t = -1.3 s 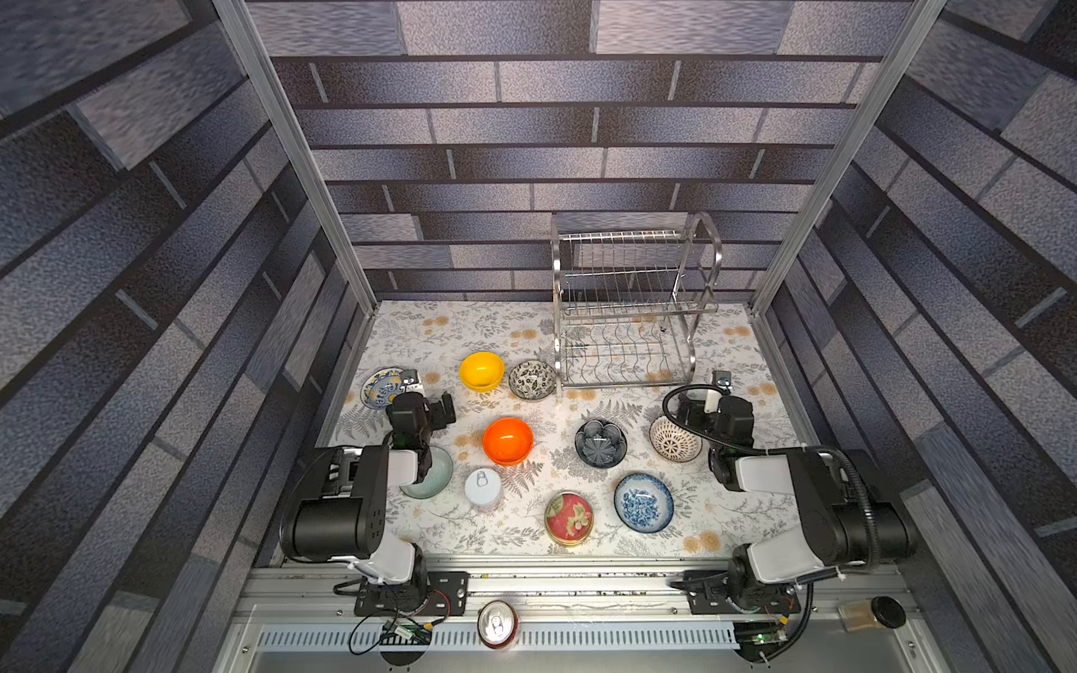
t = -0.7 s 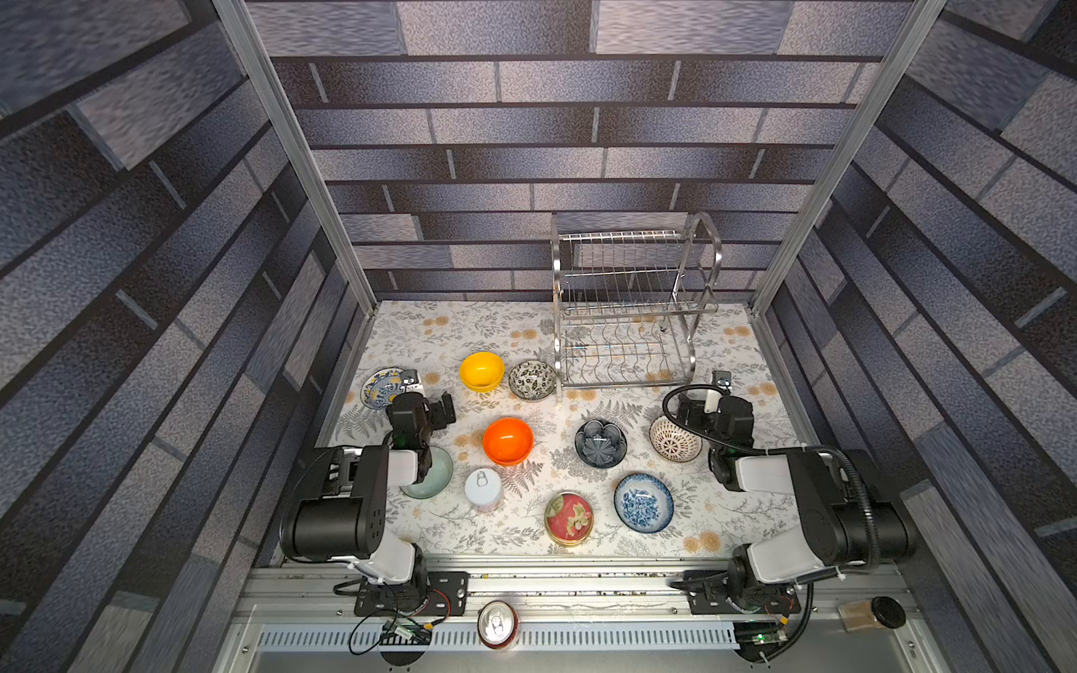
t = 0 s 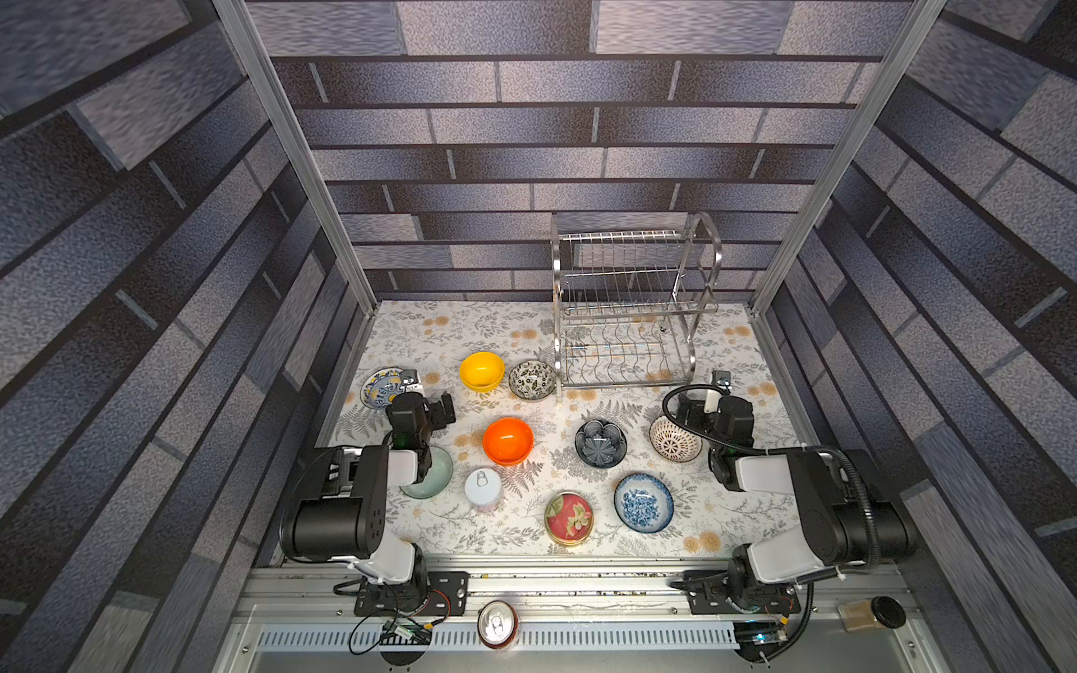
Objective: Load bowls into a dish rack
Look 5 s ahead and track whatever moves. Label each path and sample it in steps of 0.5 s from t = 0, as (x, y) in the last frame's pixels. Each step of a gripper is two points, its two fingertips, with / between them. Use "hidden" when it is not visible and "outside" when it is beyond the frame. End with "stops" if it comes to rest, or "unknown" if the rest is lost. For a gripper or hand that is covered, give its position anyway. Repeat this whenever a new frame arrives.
robot's left gripper: (405, 402)/(444, 394) (407, 400)/(446, 393) (390, 383)/(432, 373) (404, 365)/(448, 355) (452, 371)/(489, 362) (454, 372)/(491, 362) (448, 373)/(486, 363) (446, 373)/(485, 364) (447, 373)/(486, 364) (449, 372)/(489, 365) (460, 367)/(500, 367)
robot's right gripper: (682, 395)/(722, 397) (684, 390)/(724, 392) (707, 386)/(749, 396) (722, 379)/(763, 399) (684, 411)/(724, 423) (598, 435)/(632, 419) (579, 462)/(599, 442) (581, 467)/(589, 456) (583, 465)/(588, 459) (584, 463)/(586, 461) (580, 455)/(582, 453)

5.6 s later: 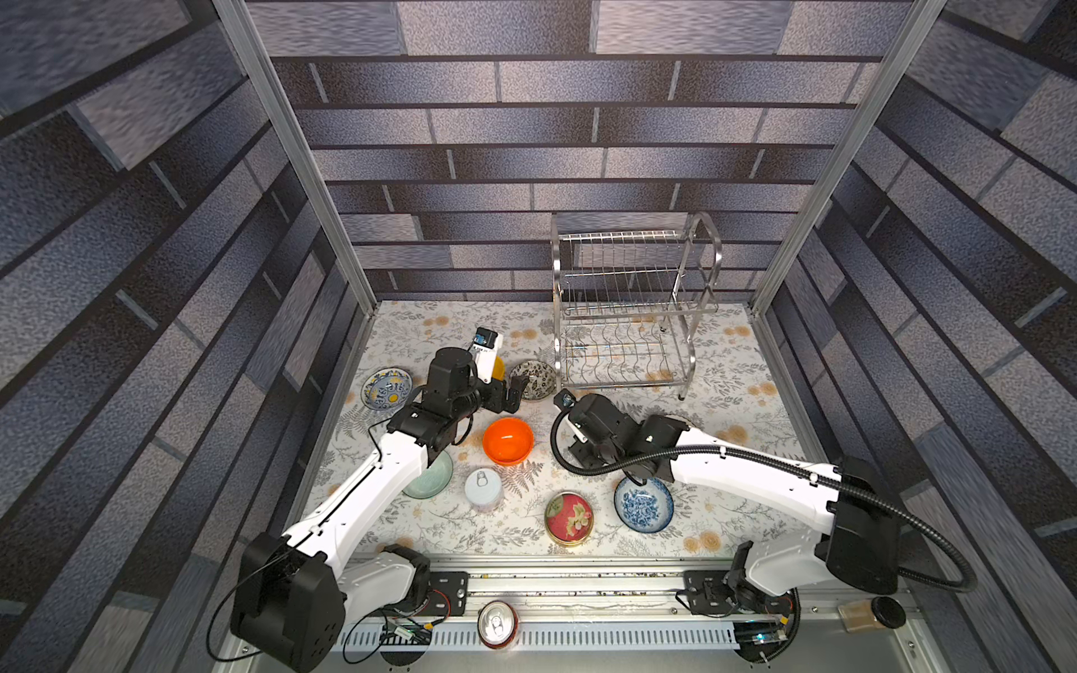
dark blue patterned bowl: (597, 439) (616, 408) (635, 378) (630, 372) (620, 365) (605, 353) (591, 340) (582, 331) stops
robot's left gripper: (488, 366)/(527, 379) (496, 366)/(534, 383) (501, 366)/(538, 384) (504, 368)/(541, 384) (509, 369)/(545, 386) (511, 372)/(547, 390) (512, 381)/(549, 400) (504, 382)/(542, 400) stops
robot's right gripper: (577, 437)/(579, 436) (601, 406)/(603, 405) (622, 373)/(624, 373) (630, 364)/(630, 365) (626, 354)/(626, 356) (616, 341)/(616, 343) (602, 325)/(602, 326) (595, 312)/(595, 313) (586, 309)/(586, 310) stops

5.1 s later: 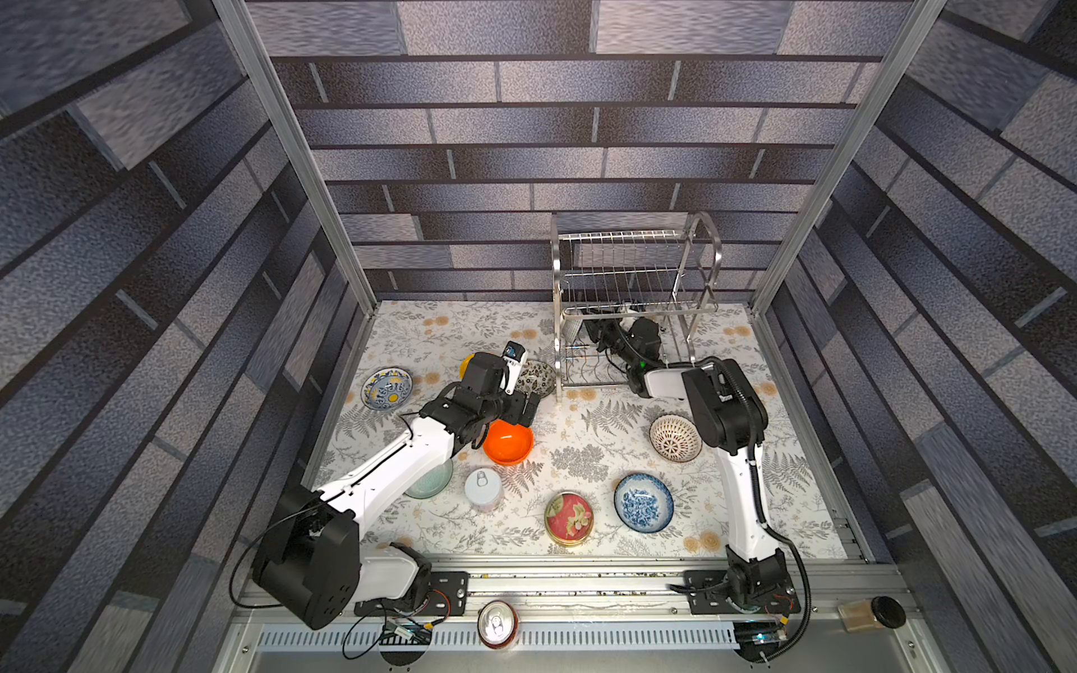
robot's right gripper: (583, 307)/(583, 312) (584, 310)/(583, 318) (588, 311)/(587, 324) (585, 318)/(586, 333) (584, 321)/(589, 336) (587, 321)/(593, 335) (590, 326)/(597, 338) (582, 332)/(595, 341) (572, 337)/(587, 344) stops

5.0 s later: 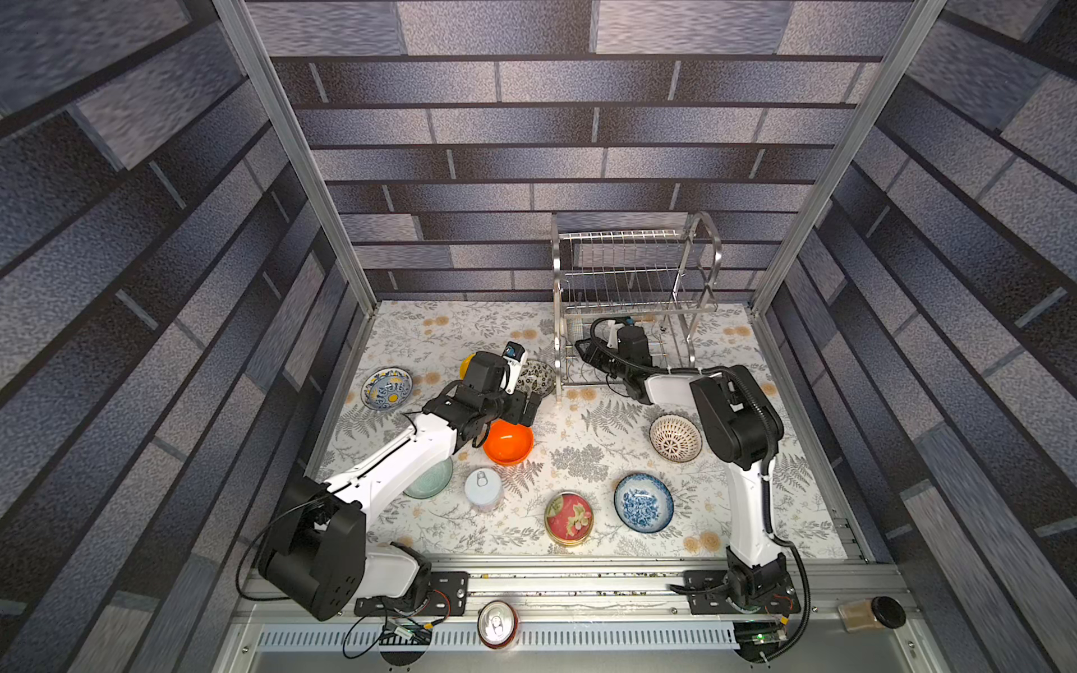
robot's right gripper: (578, 342)/(588, 348) (577, 341)/(590, 348) (579, 343)/(591, 351) (586, 336)/(596, 345) (593, 341)/(602, 351) (605, 358)/(614, 368) (618, 384)/(631, 392) (634, 410)/(652, 417) (649, 420)/(672, 425) (652, 435)/(677, 435) (648, 444)/(671, 441)

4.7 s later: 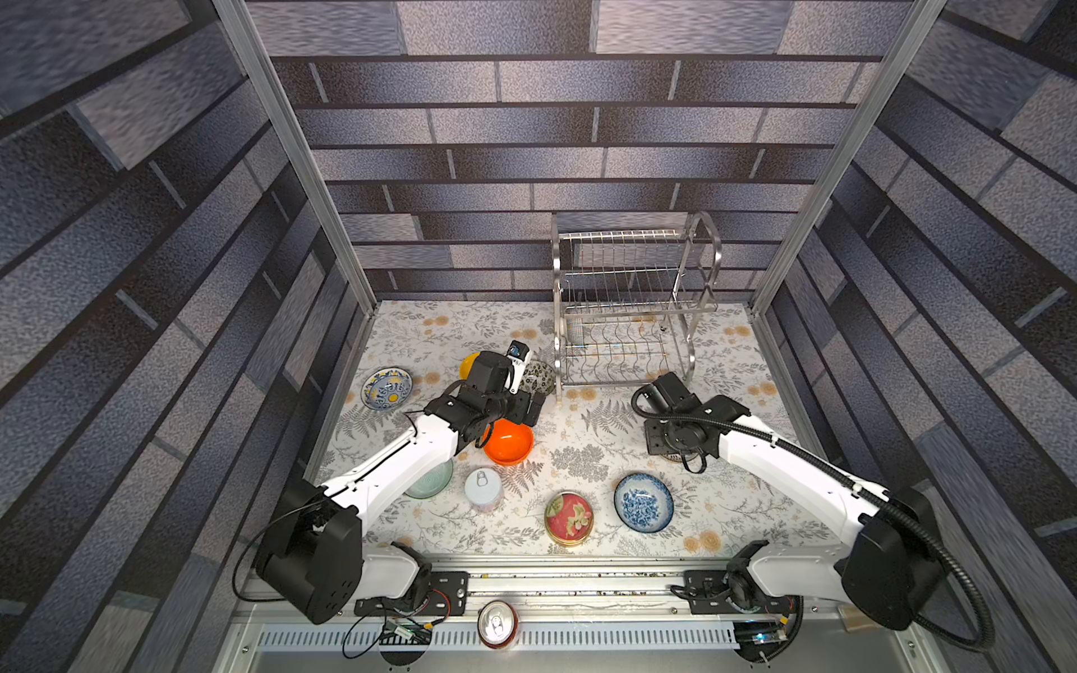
white lattice-patterned bowl: (675, 439) (675, 439) (675, 439) (675, 439) (675, 439) (675, 439) hidden (652, 404) (638, 384) (619, 370) (615, 354)
robot's right gripper: (651, 439)/(676, 437) (644, 444)/(663, 441) (639, 441)/(651, 439) (641, 446)/(648, 445) (644, 444)/(647, 443) (642, 435)/(644, 435) (641, 427)/(644, 426) (637, 396)/(639, 397) (636, 370)/(637, 371) (627, 355)/(627, 356) (627, 335)/(626, 336)

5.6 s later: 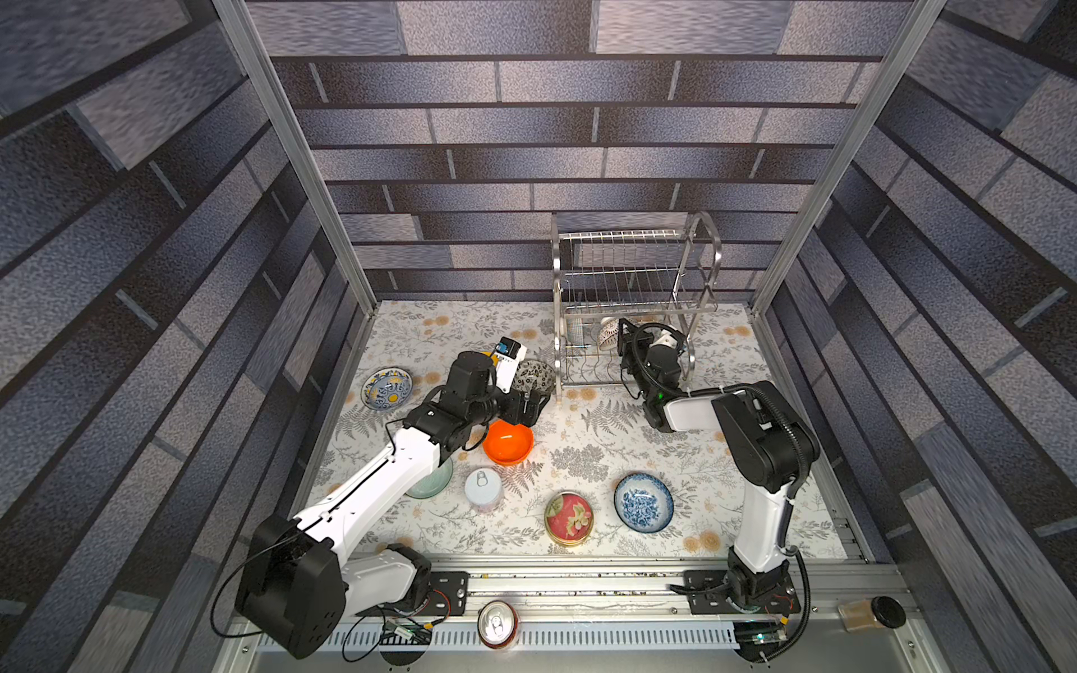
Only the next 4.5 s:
white lattice-patterned bowl: (611, 335) (610, 322) (601, 315) (593, 318) (591, 320) (591, 320) (589, 325) (587, 332) stops
robot's right gripper: (624, 319)/(623, 320) (623, 307)/(622, 308) (611, 300)/(611, 301) (603, 305)/(603, 307) (596, 303)/(596, 305) (595, 303)/(594, 305) (591, 308)/(591, 310) (589, 316)/(588, 319) (586, 318)/(586, 327) (588, 319)/(589, 331)

